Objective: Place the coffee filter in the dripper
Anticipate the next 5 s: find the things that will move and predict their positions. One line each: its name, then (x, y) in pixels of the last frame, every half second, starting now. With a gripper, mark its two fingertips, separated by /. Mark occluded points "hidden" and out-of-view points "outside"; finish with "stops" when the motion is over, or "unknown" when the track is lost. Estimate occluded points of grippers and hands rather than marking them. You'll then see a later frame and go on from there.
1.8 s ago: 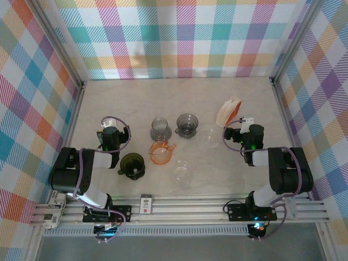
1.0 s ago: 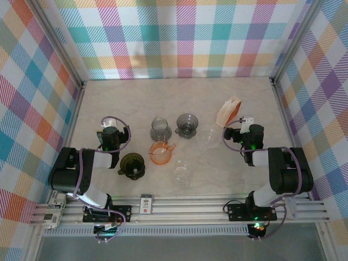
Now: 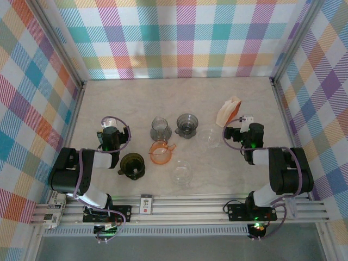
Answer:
dark green dripper: (132, 166) (132, 166) (132, 166) (132, 166) (132, 166) (132, 164) (131, 163) (131, 163) (138, 158) (145, 157) (155, 159)
robot's left gripper: (106, 131)/(124, 128) (96, 122)/(115, 114) (98, 121)/(110, 106) (113, 143)/(124, 134) (116, 167)/(124, 161) (115, 167)/(122, 163) (119, 164)/(121, 163) (120, 163)/(121, 163) (126, 159)/(127, 159) (133, 157)/(133, 157) (136, 159)/(136, 159)
robot's right gripper: (228, 126)/(245, 125) (235, 115)/(254, 117) (237, 115)/(253, 126) (207, 133)/(223, 136) (201, 152)/(218, 153) (201, 154)/(218, 154) (201, 155)/(218, 154) (201, 157)/(218, 157) (204, 169)/(217, 168) (195, 179)/(203, 176) (187, 173)/(195, 170)

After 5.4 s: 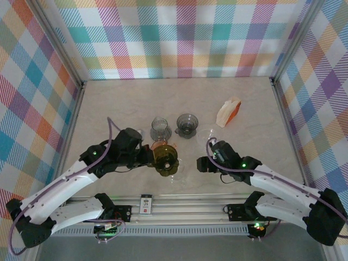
dark green dripper: (165, 160) (172, 160) (175, 161) stops
robot's left gripper: (153, 157)/(153, 157) (161, 155)/(162, 155) (165, 157)/(165, 157) (155, 156)/(169, 155) (140, 147)/(160, 144) (135, 153)/(155, 150) stops
robot's right gripper: (199, 163)/(212, 162) (206, 166)/(221, 165) (207, 166)/(223, 165) (207, 165)/(225, 164) (221, 128)/(235, 132) (219, 113)/(236, 120) (219, 105)/(236, 113) (223, 110)/(238, 116) (225, 113)/(237, 115) (218, 117)/(233, 117) (220, 111)/(236, 113)

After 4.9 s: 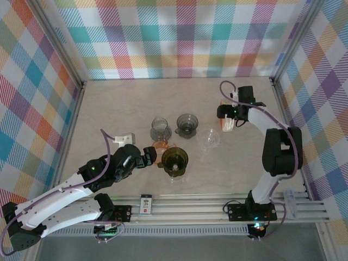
white paper coffee filter: (228, 115) (228, 115) (228, 115) (228, 115) (228, 115) (223, 118) (210, 128) (189, 149) (181, 156) (177, 158) (176, 158)
robot's left gripper: (132, 153)/(152, 150) (132, 155)/(152, 152) (131, 155)/(150, 151) (131, 155)/(150, 151) (131, 155)/(150, 151) (131, 155)/(151, 151) (130, 156)/(150, 153) (127, 160)/(148, 156) stops
robot's right gripper: (220, 113)/(236, 114) (223, 111)/(230, 113) (222, 110)/(227, 111) (223, 112)/(226, 113) (224, 112)/(224, 112) (227, 108)/(227, 108) (214, 122)/(215, 122) (190, 147)/(191, 147) (179, 153)/(180, 152) (171, 155)/(171, 155) (166, 156)/(174, 152)

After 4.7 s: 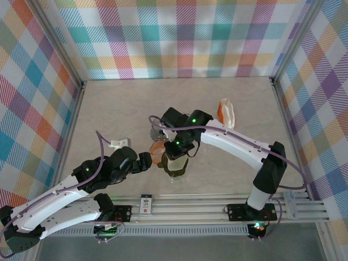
robot's left gripper: (127, 161)/(147, 157) (132, 158)/(152, 154) (153, 154)/(166, 154) (152, 156)/(168, 155) (152, 157)/(164, 156) stops
robot's right gripper: (170, 157)/(172, 156) (167, 153)/(179, 146) (184, 156)/(198, 150) (185, 156)/(198, 152) (185, 156)/(198, 152) (181, 156)/(198, 150) (176, 159)/(192, 152) (176, 163)/(192, 155) stops

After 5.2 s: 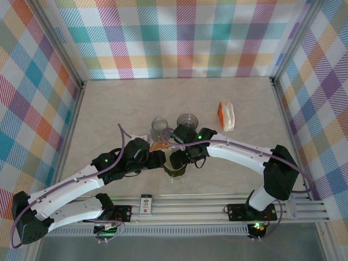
orange glass pitcher: (161, 152) (161, 152) (161, 152) (161, 152) (161, 152) (160, 152) (158, 152) (156, 152) (155, 152) (150, 156) (139, 166)
robot's left gripper: (152, 158)/(163, 156) (152, 158)/(163, 156) (143, 152)/(156, 148) (143, 143)/(154, 138) (145, 150)/(155, 146) (144, 153)/(154, 149) (145, 151)/(150, 150) (139, 155)/(145, 153) (141, 154)/(147, 152) (141, 154)/(144, 153) (127, 168)/(130, 167)
robot's right gripper: (176, 164)/(192, 156) (177, 155)/(194, 148) (192, 150)/(211, 145) (204, 158)/(223, 154) (208, 163)/(226, 161) (206, 164)/(224, 161) (207, 166)/(225, 163) (203, 170)/(220, 167) (200, 176)/(215, 172) (197, 179)/(212, 175) (193, 183)/(206, 178)

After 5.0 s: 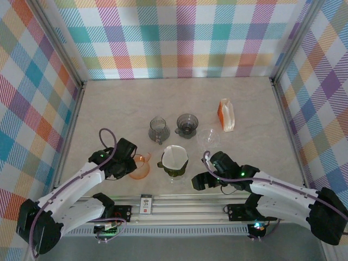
dark green dripper: (175, 162) (175, 162) (174, 161) (174, 161) (172, 160) (166, 158) (157, 149) (146, 138) (135, 128) (133, 126) (133, 126)
clear glass server: (176, 171) (176, 171) (176, 171) (176, 171) (173, 170) (168, 167) (159, 158) (149, 147) (139, 136) (136, 134) (136, 134)
orange glass pitcher: (139, 166) (135, 173) (135, 173) (135, 173) (135, 173) (135, 173) (135, 173) (135, 173) (135, 173) (139, 173) (145, 172)
white paper coffee filter: (175, 157) (175, 157) (175, 157) (175, 157) (172, 156) (166, 153) (156, 144) (145, 133) (134, 122) (132, 120) (132, 120)
robot's left gripper: (127, 168)/(130, 167) (118, 178)/(132, 170) (118, 171)/(133, 160) (118, 170)/(133, 160) (118, 170)/(133, 159) (117, 171)/(131, 160) (113, 179)/(126, 167) (113, 181)/(125, 169) (112, 181)/(125, 169) (114, 180)/(126, 169) (125, 174)/(131, 170)
robot's right gripper: (193, 183)/(206, 178) (187, 183)/(198, 178) (184, 183)/(194, 176) (183, 186)/(192, 177) (180, 184)/(188, 175) (174, 177)/(182, 169) (161, 165)/(170, 158) (149, 153)/(158, 147) (140, 147)/(151, 141) (151, 154)/(162, 148) (172, 156)/(185, 150)

